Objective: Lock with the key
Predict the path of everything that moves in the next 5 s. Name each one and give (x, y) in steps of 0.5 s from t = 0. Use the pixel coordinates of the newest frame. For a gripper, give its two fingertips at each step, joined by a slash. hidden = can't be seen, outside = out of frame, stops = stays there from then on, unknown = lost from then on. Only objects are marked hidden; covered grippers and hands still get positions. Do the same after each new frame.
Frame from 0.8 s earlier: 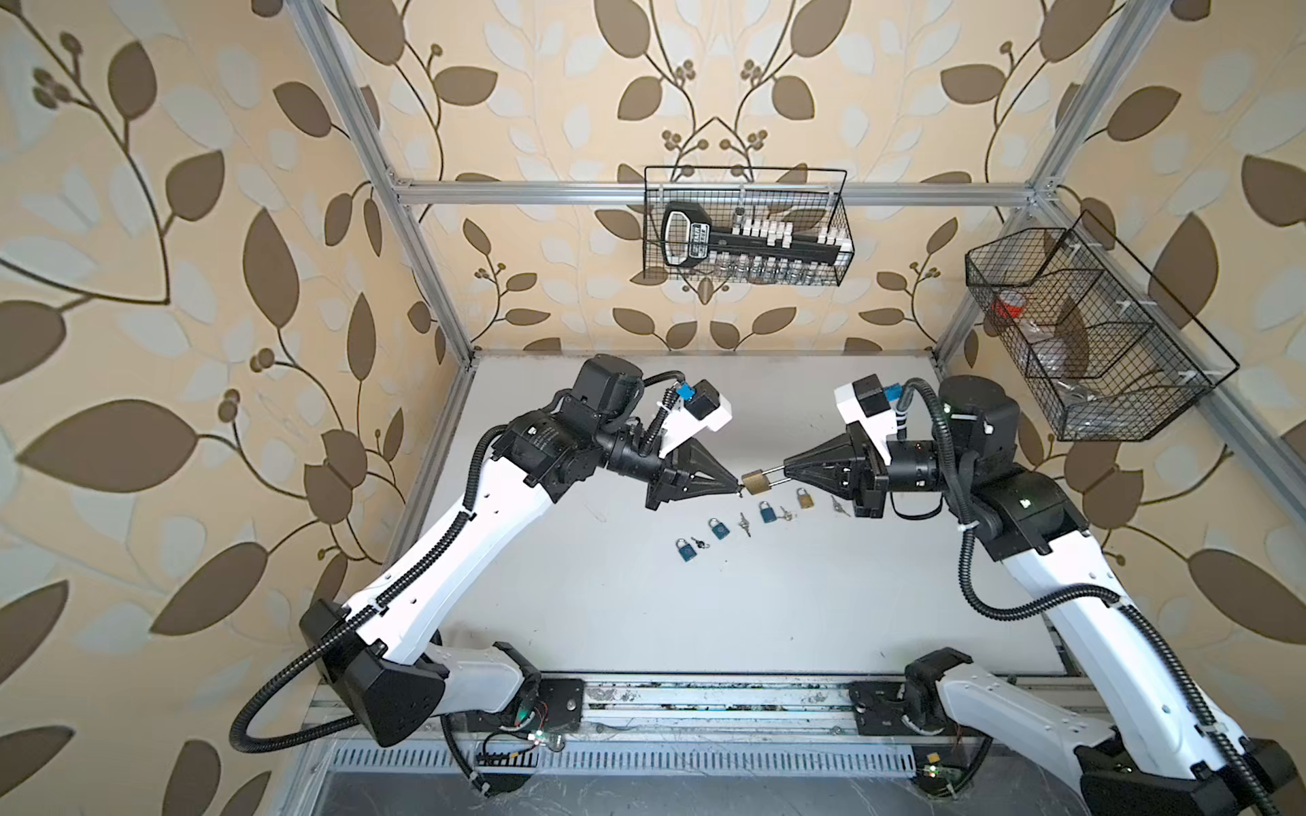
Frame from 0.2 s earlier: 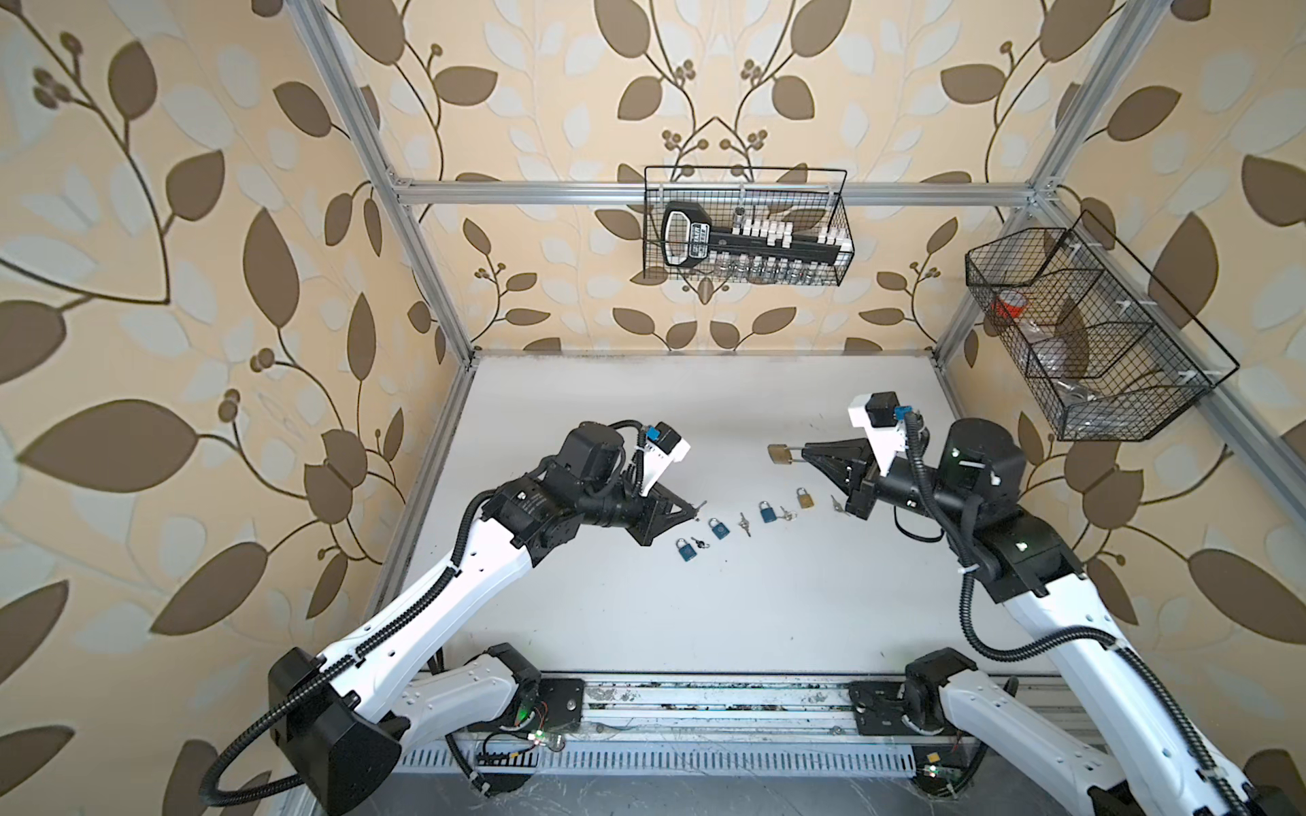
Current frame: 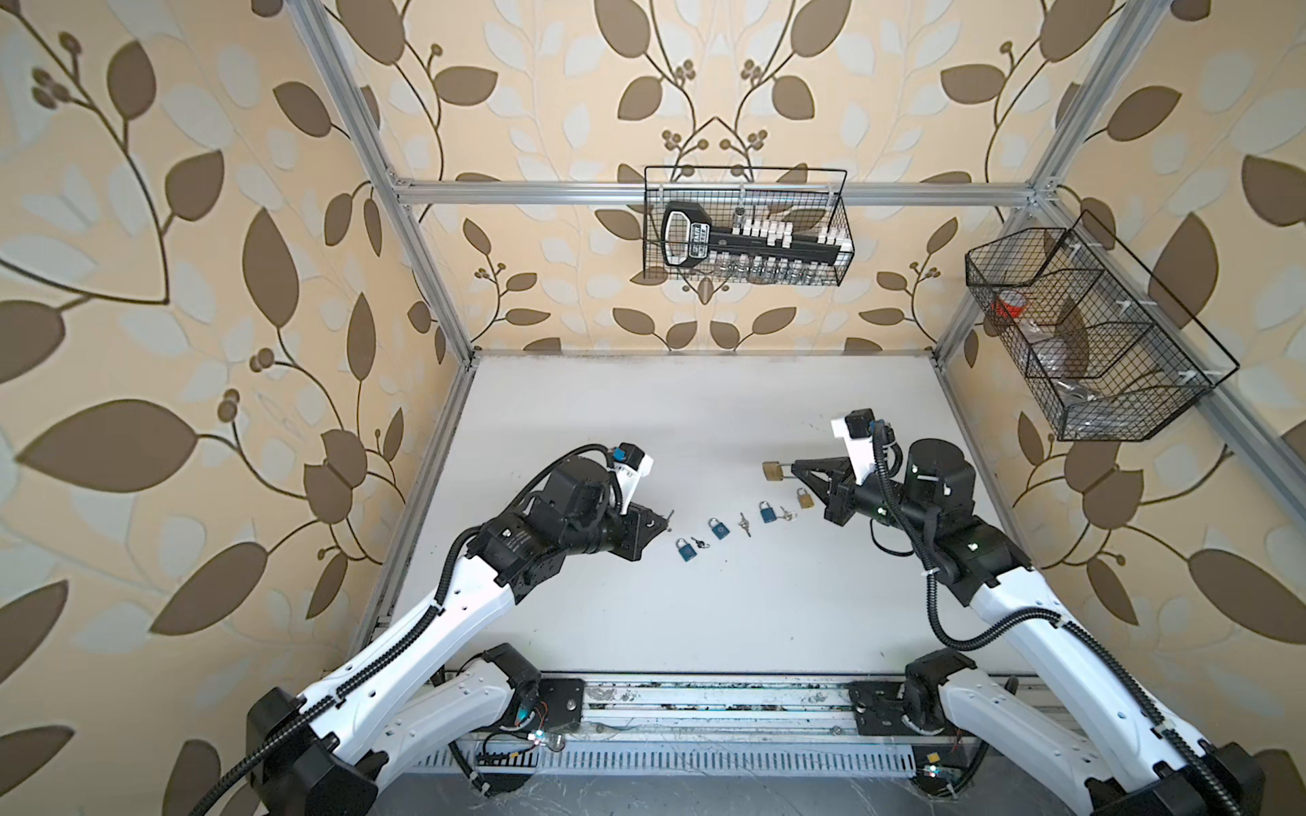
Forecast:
long-shackle brass padlock: (780, 469) (734, 493) (724, 497) (730, 492) (722, 508) (721, 536) (722, 558) (722, 563) (722, 563) (717, 544) (663, 546)
small metal key: (667, 518) (635, 563) hidden (626, 577) stops
robot's left gripper: (664, 524)/(665, 525) (626, 566)/(627, 565) (619, 581)/(621, 580) (602, 584)/(627, 571) (628, 503)/(663, 507) (693, 520)/(708, 547) (701, 538)/(710, 559) (714, 552)/(719, 569) (718, 566)/(719, 569) (709, 549)/(711, 552) (658, 556)/(662, 556)
robot's right gripper: (794, 467)/(794, 466) (738, 500)/(739, 500) (738, 492)/(738, 491) (746, 486)/(747, 486) (732, 496)/(732, 496) (738, 521)/(738, 520) (738, 544)/(737, 543) (736, 546)/(736, 545) (736, 547)/(736, 546) (737, 532)/(747, 495) (761, 470)/(802, 459)

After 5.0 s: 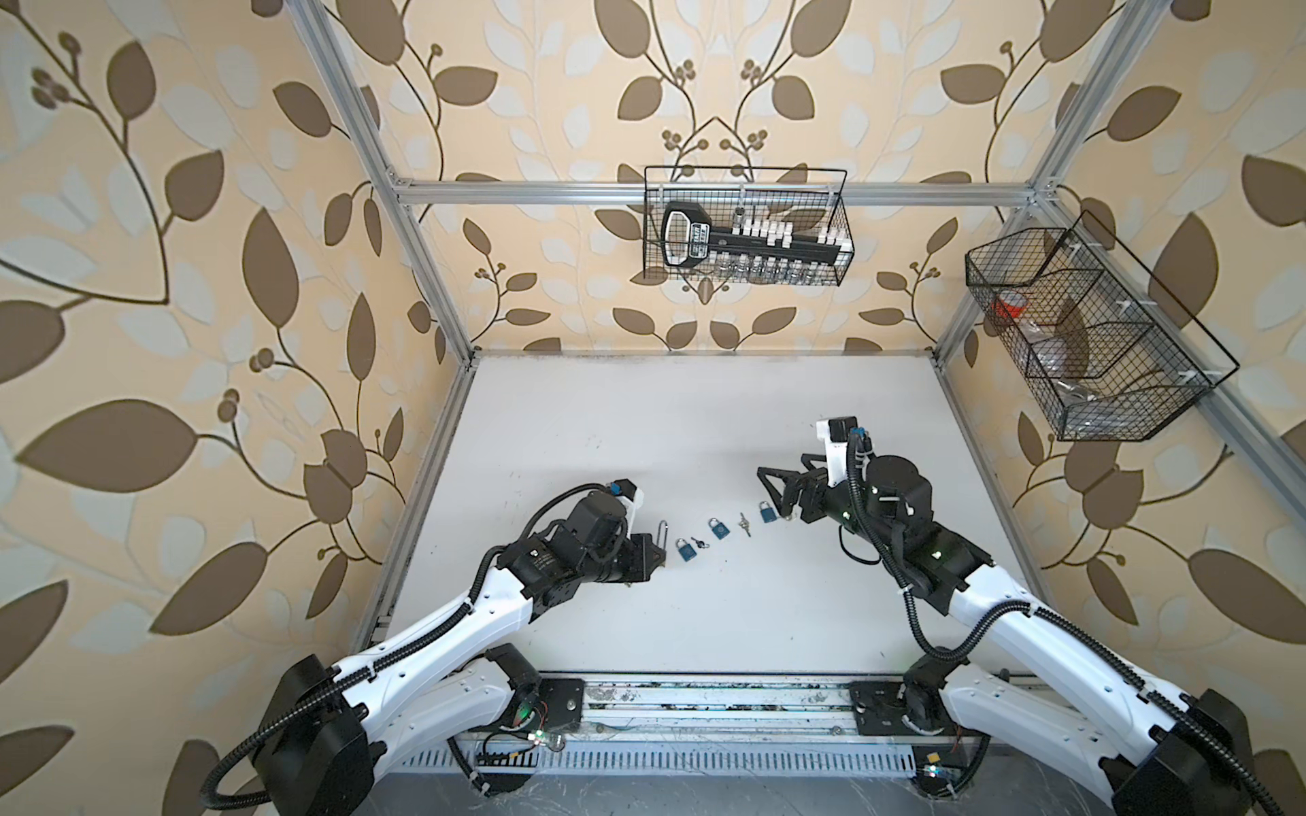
robot's left gripper: (658, 556)/(662, 556) (655, 559)/(660, 558) (654, 564)/(658, 562) (646, 567)/(660, 561) (643, 564)/(654, 559) (639, 516)/(664, 512) (616, 453)/(667, 454) (566, 458)/(618, 458) (547, 465)/(597, 470) (537, 462)/(587, 466) (534, 484)/(581, 485)
robot's right gripper: (761, 470)/(802, 459) (769, 470)/(811, 463) (771, 470)/(813, 465) (768, 469)/(809, 465) (768, 466)/(809, 463) (795, 449)/(841, 456) (891, 431)/(938, 456) (875, 471)/(928, 483) (860, 465)/(910, 472) (850, 464)/(899, 465) (850, 464)/(899, 465)

